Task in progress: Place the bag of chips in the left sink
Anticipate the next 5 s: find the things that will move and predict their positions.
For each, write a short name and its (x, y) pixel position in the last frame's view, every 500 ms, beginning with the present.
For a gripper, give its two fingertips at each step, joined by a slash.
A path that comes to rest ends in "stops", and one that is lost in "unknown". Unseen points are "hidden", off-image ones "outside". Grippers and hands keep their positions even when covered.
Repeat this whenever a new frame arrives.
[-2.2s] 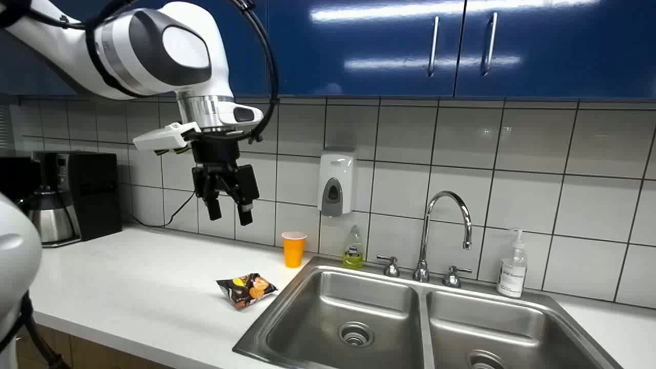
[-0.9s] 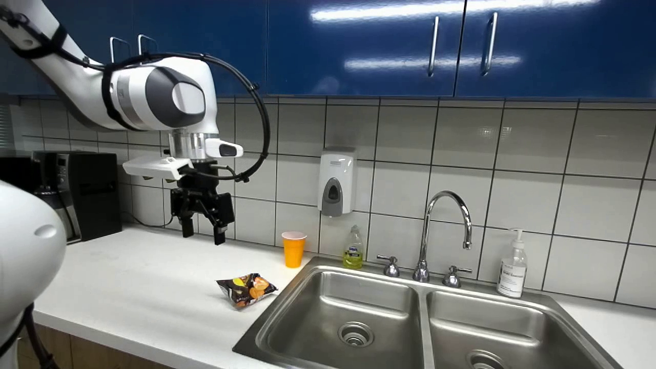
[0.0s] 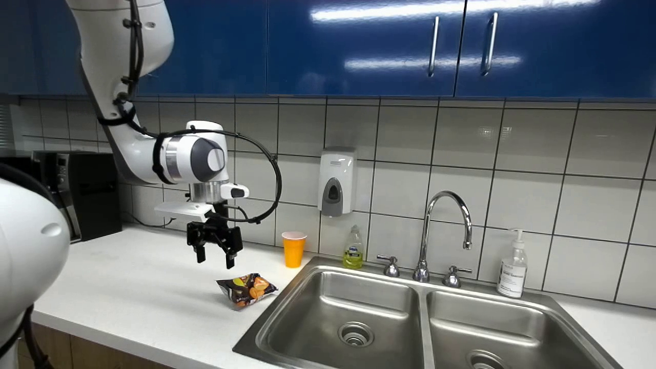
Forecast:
black and orange bag of chips: (247, 290) (247, 290) (247, 290) (247, 290) (248, 290) (250, 291) (251, 288) (251, 284) (252, 269) (255, 260) (274, 262)
gripper: (230, 267)/(202, 262) (251, 268)/(225, 264) (259, 280)/(234, 276) (261, 285)/(237, 279) (261, 288)/(241, 283) (254, 289)/(248, 288) (253, 284)/(253, 284) (253, 281)/(253, 281) (255, 265)/(254, 265) (253, 254)/(252, 254) (276, 257)/(276, 257)

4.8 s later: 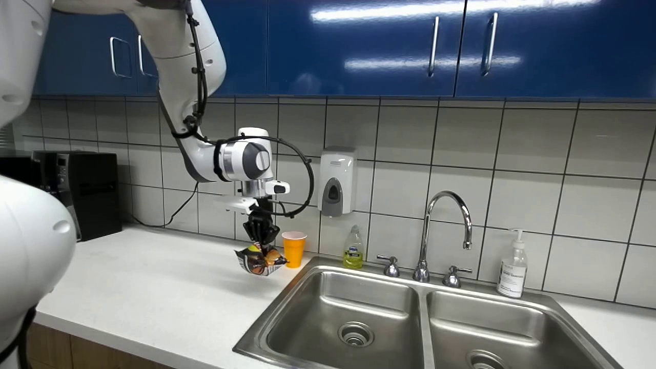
black and orange bag of chips: (260, 260) (294, 265) (319, 273) (331, 290) (341, 312) (345, 333) (345, 346) stops
gripper: (262, 255)/(262, 255) (297, 261)/(297, 260) (321, 267)/(321, 267) (332, 285)/(331, 285) (343, 308)/(343, 308) (346, 329)/(345, 329) (345, 344)/(345, 344) (346, 346)/(345, 345) (351, 347)/(342, 340) (358, 329)/(337, 316) (349, 309)/(324, 299)

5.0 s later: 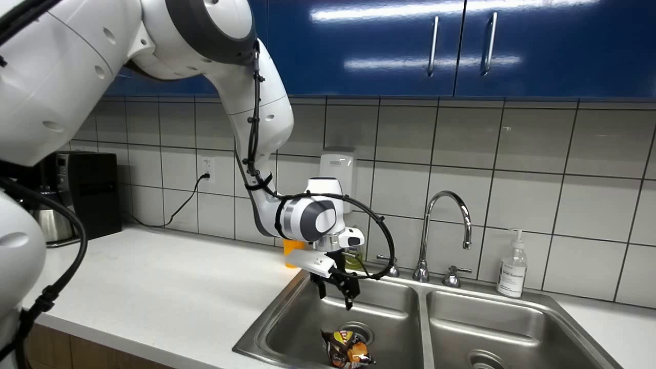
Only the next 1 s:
gripper: (349, 309)/(324, 299) (335, 299)/(306, 291) (313, 292)/(281, 286)

